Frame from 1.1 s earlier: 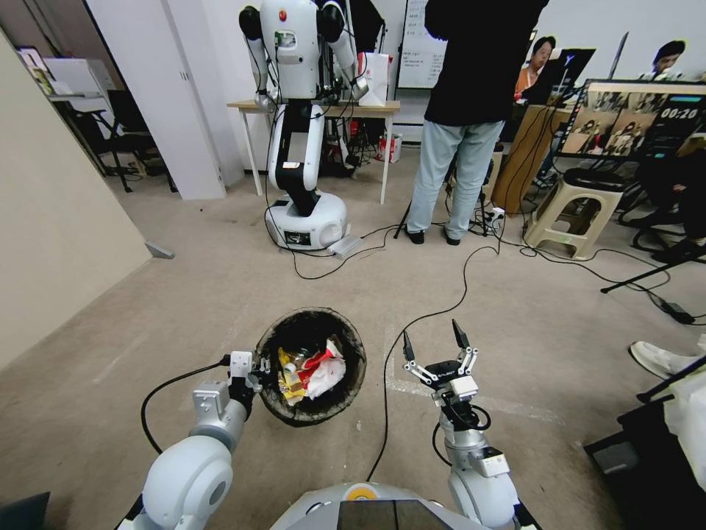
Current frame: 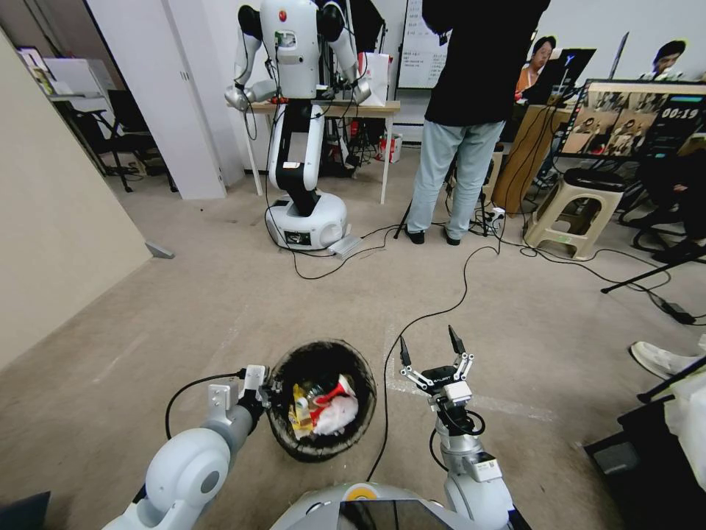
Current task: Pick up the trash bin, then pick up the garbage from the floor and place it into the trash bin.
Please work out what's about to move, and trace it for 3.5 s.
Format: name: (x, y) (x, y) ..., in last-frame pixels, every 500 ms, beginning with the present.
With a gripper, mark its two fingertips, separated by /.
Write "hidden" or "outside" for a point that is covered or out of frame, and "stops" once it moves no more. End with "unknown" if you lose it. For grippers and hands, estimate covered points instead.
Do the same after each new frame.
robot's left gripper: (285, 376)/(286, 376) (288, 384)/(288, 384) (283, 386)/(283, 386) (275, 389)/(285, 388) (264, 387)/(293, 385) (257, 370)/(291, 368) (226, 326)/(271, 328) (223, 336)/(269, 337)
robot's right gripper: (446, 329)/(400, 340) (447, 328)/(401, 339) (444, 330)/(397, 341) (442, 331)/(396, 343) (439, 333)/(393, 345) (438, 333)/(393, 346) (454, 335)/(408, 340) (461, 338)/(414, 339)

